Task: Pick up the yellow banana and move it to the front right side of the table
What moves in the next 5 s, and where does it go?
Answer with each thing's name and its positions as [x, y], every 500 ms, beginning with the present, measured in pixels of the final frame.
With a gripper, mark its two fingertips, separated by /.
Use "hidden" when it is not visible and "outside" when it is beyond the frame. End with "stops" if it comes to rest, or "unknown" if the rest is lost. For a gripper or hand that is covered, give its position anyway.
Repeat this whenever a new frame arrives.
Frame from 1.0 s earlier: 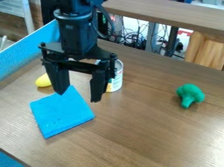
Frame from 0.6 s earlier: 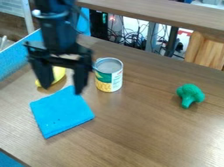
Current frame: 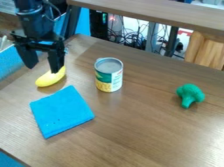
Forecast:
yellow banana: [52, 77] [52, 77] [53, 77] [52, 77] [51, 77] [50, 77] [49, 78] [54, 79] [80, 83] [105, 87] [121, 89]
robot gripper: [31, 68]/[54, 73] [38, 64]/[58, 69] [32, 67]/[50, 72] [28, 65]/[46, 69] [33, 61]/[52, 65] [37, 65]/[55, 68] [39, 74]/[55, 77] [45, 81]/[59, 85] [69, 85]/[84, 92] [93, 89]/[109, 99] [107, 92]/[124, 103]

